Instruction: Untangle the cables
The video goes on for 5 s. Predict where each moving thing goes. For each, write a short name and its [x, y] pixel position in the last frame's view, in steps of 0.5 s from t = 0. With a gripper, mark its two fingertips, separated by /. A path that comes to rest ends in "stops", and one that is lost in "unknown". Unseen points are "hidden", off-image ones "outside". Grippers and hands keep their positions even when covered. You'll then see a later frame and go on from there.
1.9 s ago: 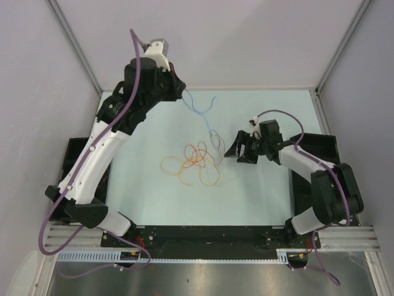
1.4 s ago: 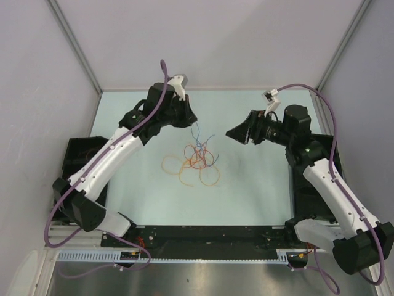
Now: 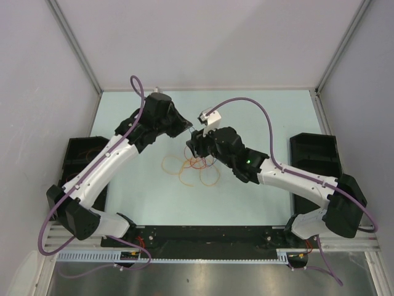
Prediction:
blue cable: [204, 150] [204, 150] [210, 142] [233, 127] [271, 122] [298, 123] [313, 135] [310, 145] [308, 149] [313, 152] [311, 148]
thin pale grey cable: [209, 160] [209, 160] [215, 161] [224, 164] stops
robot's left gripper: [191, 125]/[191, 125] [191, 125]/[191, 125] [180, 127]/[196, 116] [141, 134]/[163, 130] [153, 145]/[172, 146] [152, 153]/[171, 157] [153, 155]/[171, 160] [153, 155]/[171, 160] [154, 155]/[172, 159] [149, 151]/[171, 156] [151, 150]/[173, 155]
robot's right gripper: [188, 142]/[196, 137] [192, 137]/[192, 137] [196, 131]/[196, 131] [248, 89]/[248, 89] [292, 68]/[292, 68] [319, 64]/[319, 64] [334, 80]/[334, 80] [334, 112]/[334, 112] [320, 133]/[320, 133] [320, 142]/[322, 144] [319, 131]/[328, 143]

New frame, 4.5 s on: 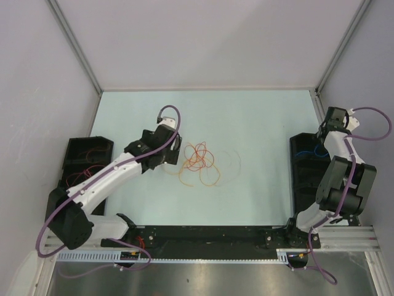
red-orange cable: [199, 156] [199, 156] [199, 156] [199, 156] [199, 156] [201, 142] [207, 118] stops
robot's left gripper: [149, 151]/[171, 156] [151, 150]/[173, 156] [165, 153]/[183, 159] [187, 155]/[202, 159] [199, 152]/[211, 155] [213, 125]/[213, 125] [198, 105]/[198, 105] [200, 90]/[200, 90] [200, 85]/[200, 85] [203, 92]/[203, 92] [204, 92]/[204, 92]
robot's right gripper: [319, 141]/[323, 145] [319, 130]/[329, 142] [286, 123]/[298, 132] [266, 136]/[280, 143] [264, 137]/[278, 143] [265, 139]/[279, 145] [266, 132]/[280, 138] [244, 135]/[254, 136] [227, 141]/[238, 142] [218, 141]/[227, 143] [213, 144]/[220, 146]

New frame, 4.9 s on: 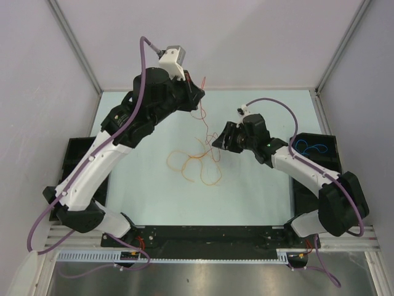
red-orange cable: [207, 121] [208, 120] [211, 107] [244, 106] [286, 119] [313, 143] [320, 158] [319, 166] [320, 169] stops
robot's left gripper: [203, 92]/[203, 92] [203, 92]/[203, 92] [200, 94]/[200, 94] [231, 98]/[231, 98] [284, 112]/[284, 112] [323, 142]/[323, 142] [330, 153]/[330, 153] [329, 157]/[329, 157] [326, 166]/[326, 166] [313, 172]/[327, 175] [304, 163]/[321, 169]
robot's right gripper: [213, 144]/[221, 146] [212, 146]/[217, 147] [214, 130]/[214, 130] [257, 70]/[257, 70] [295, 80]/[295, 80] [334, 96]/[334, 96] [344, 106]/[344, 106] [345, 107]/[345, 107] [352, 116]/[352, 116] [356, 120]/[356, 120] [371, 128]/[371, 128]

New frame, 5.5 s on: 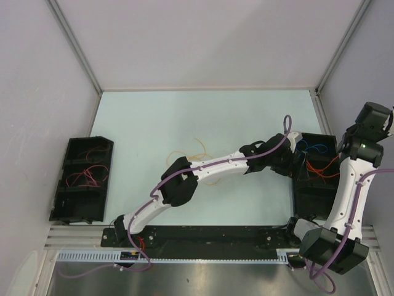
red-orange cable: [321, 170] [312, 171] stops
yellow cable: [195, 163] [195, 163] [195, 163] [195, 163] [195, 163] [195, 163] [195, 163] [195, 163] [195, 163] [190, 152] [190, 150]
robot's left gripper: [290, 172]/[308, 179] [250, 184]/[268, 190] [228, 166]/[247, 172] [188, 152]/[207, 155] [180, 155]/[200, 158] [177, 157]/[197, 159] [181, 158]/[200, 158] [188, 172]/[201, 159] [193, 167]/[203, 152] [182, 143]/[193, 131] [173, 148]/[187, 138]
robot's right gripper: [365, 133]/[365, 133] [336, 149]/[336, 149] [323, 168]/[323, 168] [316, 176]/[316, 176] [304, 174]/[304, 174] [304, 156]/[315, 172] [285, 154]/[300, 170] [282, 154]/[297, 169] [280, 153]/[296, 167] [278, 153]/[294, 166] [276, 153]/[293, 165]

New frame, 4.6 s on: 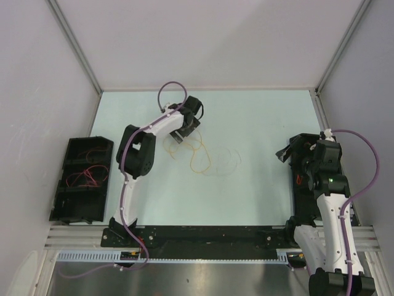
yellow cable: [190, 150] [190, 150] [191, 148] [193, 146] [188, 148] [191, 129] [215, 136] [223, 150] [226, 158] [250, 152] [277, 157]
robot's left gripper: [181, 141]/[192, 129] [174, 149]/[187, 138] [184, 146]/[196, 135] [192, 140]/[192, 140] [186, 135]/[186, 135] [186, 114]/[186, 114] [210, 128]/[210, 128] [221, 139]/[221, 139] [226, 146]/[226, 146] [213, 142]/[228, 153] [187, 148]/[206, 158]
robot's right gripper: [277, 153]/[294, 166] [276, 153]/[293, 165] [276, 154]/[293, 166] [275, 154]/[292, 166] [274, 154]/[290, 166] [267, 149]/[280, 159] [252, 136]/[256, 141] [226, 138]/[230, 142] [226, 131]/[229, 134] [237, 127]/[237, 127] [283, 136]/[283, 136]

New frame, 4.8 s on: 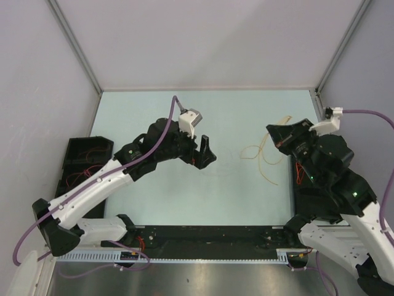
yellow cable: [267, 149] [291, 168] [315, 188] [320, 193] [313, 204] stops
robot's left gripper: [198, 146]/[215, 157] [167, 151]/[188, 160] [157, 156]/[179, 165] [154, 156]/[176, 164] [155, 157]/[177, 166] [170, 160]/[191, 169] [196, 159]/[214, 168] [214, 166]/[228, 177] [217, 165]/[230, 176] [220, 161]/[225, 165] [222, 161]/[222, 161]
robot's right gripper: [268, 126]/[268, 126] [306, 156]/[306, 156] [343, 164]/[343, 164] [351, 163]/[356, 170] [343, 156]/[363, 180] [312, 146]/[334, 164] [293, 148]/[315, 161] [285, 148]/[306, 160] [283, 147]/[304, 158] stops

